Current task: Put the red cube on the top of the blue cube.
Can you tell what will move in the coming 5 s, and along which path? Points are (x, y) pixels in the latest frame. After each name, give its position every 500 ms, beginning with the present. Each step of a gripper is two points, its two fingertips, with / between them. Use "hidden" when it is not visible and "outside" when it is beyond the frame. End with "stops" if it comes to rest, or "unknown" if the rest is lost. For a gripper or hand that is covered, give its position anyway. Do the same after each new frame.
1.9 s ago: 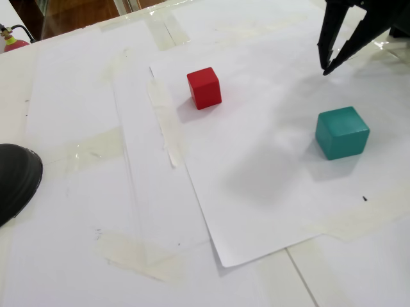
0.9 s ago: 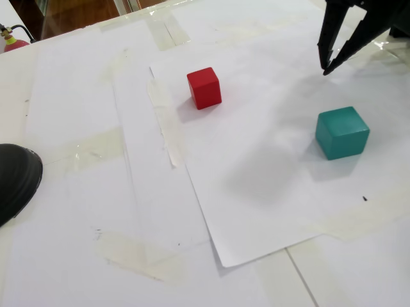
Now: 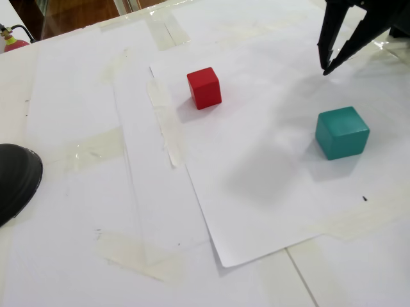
black robot gripper: (325, 74)/(324, 68) (327, 47)/(325, 42) (329, 14)/(327, 10) (295, 17)/(293, 13) (261, 20)/(259, 16) (231, 35)/(229, 31) (206, 68)/(204, 63) (203, 70)/(194, 56) (201, 72)/(184, 48) (214, 91)/(195, 63) (214, 106)/(195, 74)

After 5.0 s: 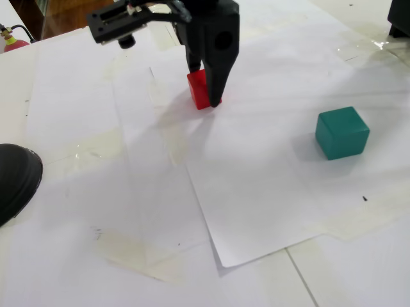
red cube: (204, 88) (213, 81) (222, 75) (240, 64) (296, 39) (353, 13) (354, 47) (355, 80) (354, 107) (347, 108) (343, 107)
black robot gripper: (214, 106)/(195, 74) (222, 99)/(204, 69) (230, 92)/(213, 64) (249, 82)/(231, 55) (306, 59)/(287, 30) (364, 36)/(342, 5) (366, 70)/(340, 37) (368, 105)/(338, 68) (367, 132)/(334, 94) (360, 133)/(326, 94) (358, 134)/(318, 97)

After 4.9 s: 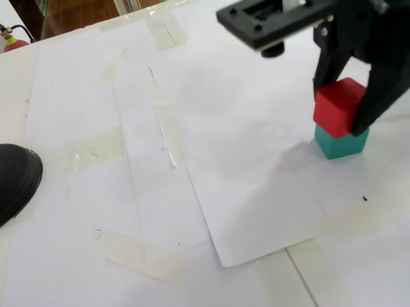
red cube: (343, 107) (343, 106) (343, 106) (343, 106) (343, 106) hidden hidden hidden (258, 108) (297, 124) (336, 140)
teal blue cube: (341, 132) (341, 132) (341, 132) (341, 132) (341, 132) (341, 132) (341, 132) (307, 113) (237, 76) (226, 75) (215, 74)
black robot gripper: (356, 134)/(319, 98) (370, 139)/(318, 90) outside outside outside outside outside (319, 32)/(319, 29) (320, 40)/(319, 37) (320, 44)/(319, 40) (320, 47)/(319, 43)

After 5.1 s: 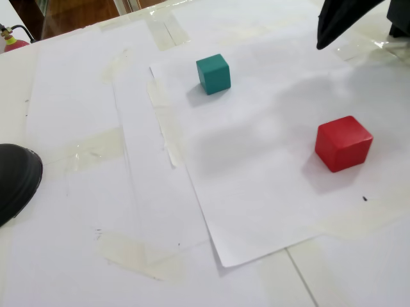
black robot gripper: (320, 48)/(319, 44) (318, 60)/(318, 56) outside outside outside outside (374, 125)/(369, 116) (370, 141)/(347, 119) (365, 157)/(326, 121) (360, 170)/(309, 125) (357, 173)/(310, 131)

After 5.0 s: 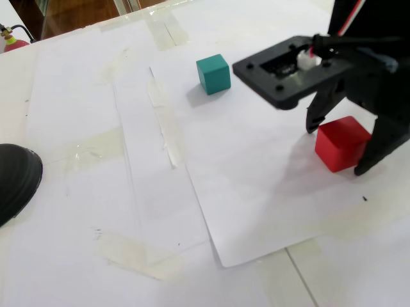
red cube: (343, 143) (339, 140) (349, 120) (331, 58) (269, 23) (240, 29) (211, 34) (209, 44) (211, 51) stops
black robot gripper: (357, 173)/(310, 131) (341, 165)/(313, 137) (353, 144)/(324, 117) (333, 79)/(308, 57) (269, 42)/(250, 23) (240, 46)/(224, 27) (211, 51)/(197, 31) (209, 60)/(195, 41) (213, 70)/(195, 45) (213, 67)/(189, 32) (222, 43)/(206, 0)

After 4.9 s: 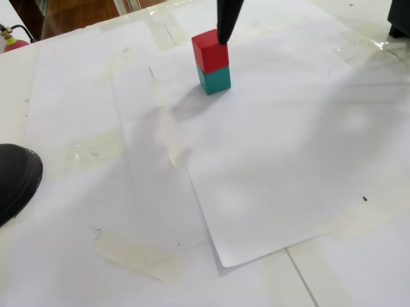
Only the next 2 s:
black robot gripper: (222, 43)/(206, 0) outside (352, 18)/(350, 13) (329, 56)/(327, 51) (322, 72)/(321, 67)

